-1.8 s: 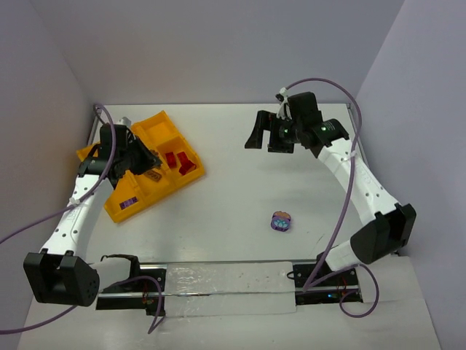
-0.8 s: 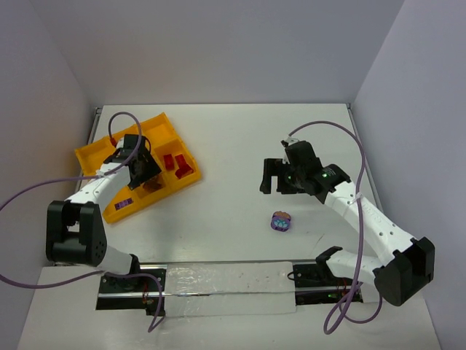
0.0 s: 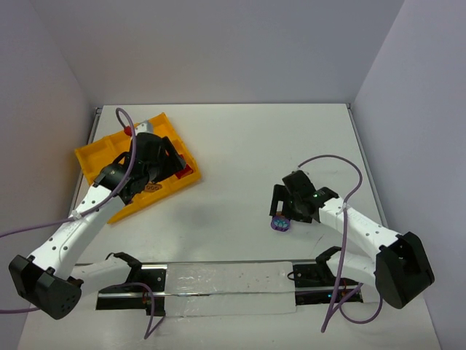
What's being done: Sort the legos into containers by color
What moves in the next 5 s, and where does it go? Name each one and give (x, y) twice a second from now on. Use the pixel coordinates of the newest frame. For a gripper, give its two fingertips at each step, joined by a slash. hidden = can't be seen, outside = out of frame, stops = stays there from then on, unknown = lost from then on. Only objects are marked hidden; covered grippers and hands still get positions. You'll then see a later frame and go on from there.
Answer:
round purple lego with teal flower print: (281, 221) (280, 222) (268, 217) (252, 205) (239, 195) (238, 194) (237, 193) (237, 193) (231, 196) (221, 201) (216, 203)
robot's left gripper: (169, 170)/(184, 162) (173, 178)/(190, 171) (175, 182)/(192, 175) (195, 200)/(214, 192) (213, 203)/(226, 197) (225, 205)/(237, 200) (230, 200)/(240, 195) (235, 197)/(238, 195) (228, 200)/(233, 199) (221, 210)/(225, 210) (182, 192)/(188, 189)
robot's right gripper: (271, 213)/(295, 218) (269, 214)/(290, 220) (259, 213)/(277, 216) (241, 190)/(257, 195) (231, 186)/(246, 192) (229, 185)/(244, 191) (229, 185)/(244, 192) (229, 184)/(244, 191) (224, 183)/(241, 189) (232, 178)/(248, 178) (249, 178)/(267, 181)

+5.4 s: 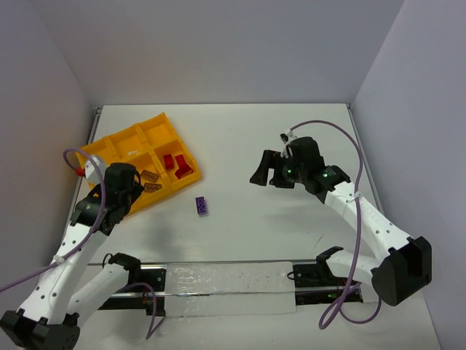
purple lego brick: (201, 206) (201, 206) (201, 206) (201, 206) (201, 206) (201, 206) (201, 205) (201, 204) hidden hidden (124, 192)
robot's left gripper: (131, 190)/(136, 183) (109, 190)/(114, 183) (109, 184)/(114, 178) (104, 185)/(119, 169) (158, 179)/(175, 170) (188, 211)/(210, 203) (194, 210)/(210, 204) (198, 203)/(204, 201) (137, 181)/(143, 175) (107, 191)/(112, 185) (103, 190)/(120, 171)
robot's right gripper: (251, 180)/(270, 182) (260, 187)/(280, 191) (261, 185)/(282, 189) (262, 185)/(283, 189) (262, 185)/(283, 188) (266, 190)/(286, 193) (267, 189)/(287, 193) (267, 190)/(288, 194) (266, 191)/(287, 194) (266, 191)/(287, 195) (269, 188)/(293, 192)

